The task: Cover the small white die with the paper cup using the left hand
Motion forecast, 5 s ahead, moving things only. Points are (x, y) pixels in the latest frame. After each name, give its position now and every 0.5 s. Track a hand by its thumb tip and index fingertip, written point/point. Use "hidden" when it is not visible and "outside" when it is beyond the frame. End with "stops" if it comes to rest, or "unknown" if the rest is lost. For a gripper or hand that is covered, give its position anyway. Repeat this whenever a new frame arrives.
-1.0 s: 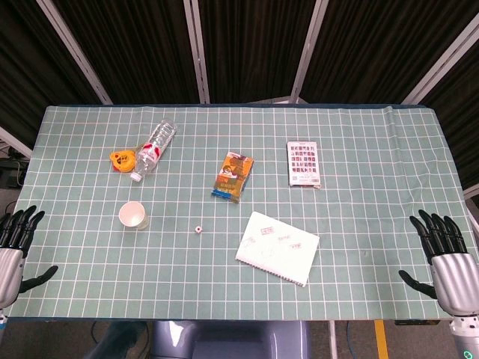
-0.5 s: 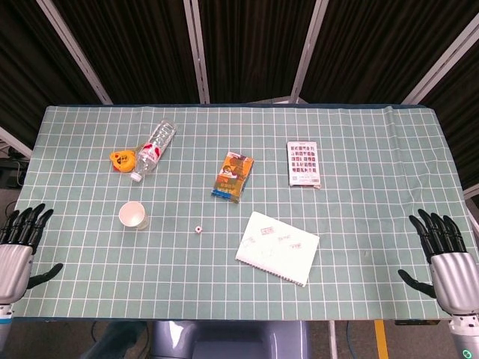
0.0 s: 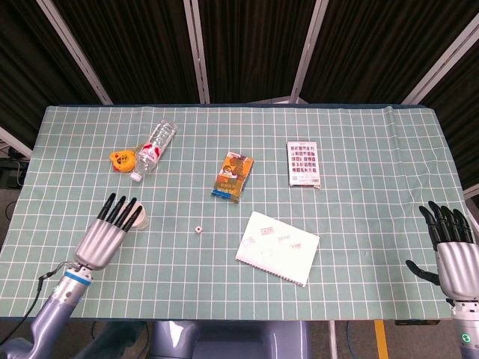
white paper cup: (134, 216) (134, 216) (134, 216) (129, 215) (136, 219) (139, 220) (139, 221) (139, 223) (137, 226) (144, 220) (172, 215)
left robot hand: (124, 236)/(141, 206) (139, 228)/(163, 203) (141, 227)/(162, 209) (135, 227)/(148, 210) (138, 230)/(141, 211) (140, 233)/(142, 195) (135, 235)/(152, 195) (143, 237)/(163, 210) (145, 238)/(158, 218) (153, 230)/(158, 208) (179, 222)/(176, 200)

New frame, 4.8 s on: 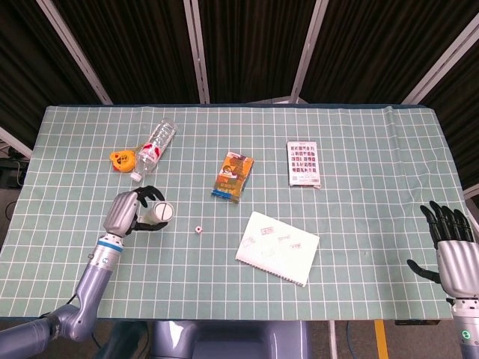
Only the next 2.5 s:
white paper cup: (158, 214) (193, 216) (199, 219) (203, 223) stops
left robot hand: (167, 223)/(164, 200) (197, 221)/(195, 200) (203, 225)/(201, 203) (207, 230)/(207, 203) (187, 229)/(177, 174) (104, 238)/(94, 184)

